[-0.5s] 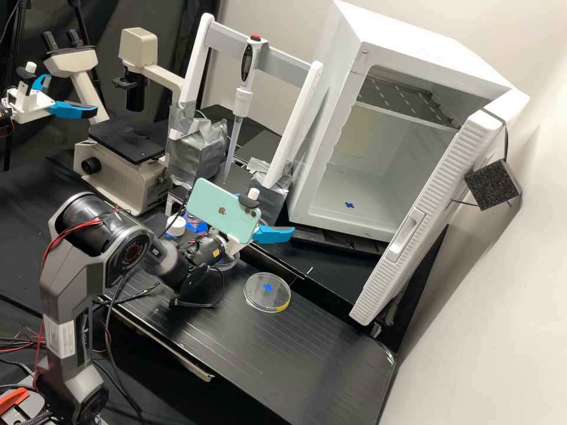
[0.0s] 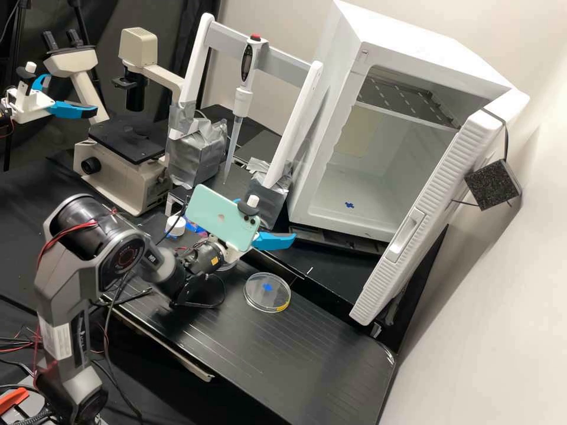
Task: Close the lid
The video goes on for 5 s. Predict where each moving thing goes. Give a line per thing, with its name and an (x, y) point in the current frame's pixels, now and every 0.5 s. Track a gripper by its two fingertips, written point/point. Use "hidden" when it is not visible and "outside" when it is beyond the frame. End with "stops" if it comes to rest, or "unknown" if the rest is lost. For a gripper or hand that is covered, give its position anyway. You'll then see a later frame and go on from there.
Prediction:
clear petri dish lid: (268, 291) (268, 291) (268, 291) (268, 291) (268, 291) (268, 291) (268, 291) (267, 290) (269, 292) (272, 297) (252, 279)
robot's right gripper: (289, 240)/(238, 205) (305, 290)/(257, 237) (292, 313)/(246, 259) (290, 317)/(245, 263) (287, 305)/(237, 258) (289, 316)/(242, 266) (287, 304)/(253, 269) (288, 303)/(254, 268) (291, 303)/(256, 269) (292, 308)/(258, 272) (286, 292)/(250, 252)

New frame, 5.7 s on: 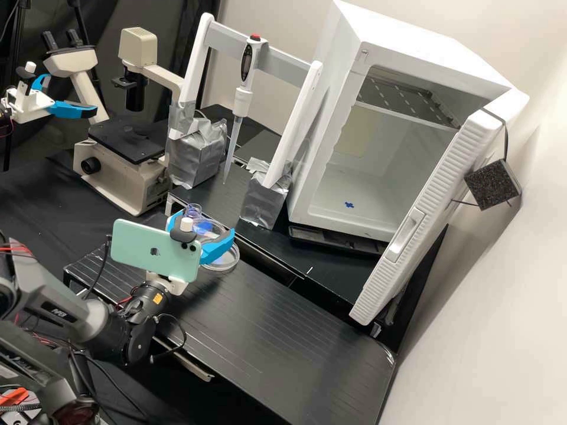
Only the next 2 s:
clear petri dish lid: (202, 233) (210, 243) (216, 249) (218, 251) (221, 253)
robot's right gripper: (229, 237)/(181, 220) (237, 245)/(192, 226) (243, 254)/(199, 234) (250, 263)/(190, 234) (256, 264)/(195, 232)

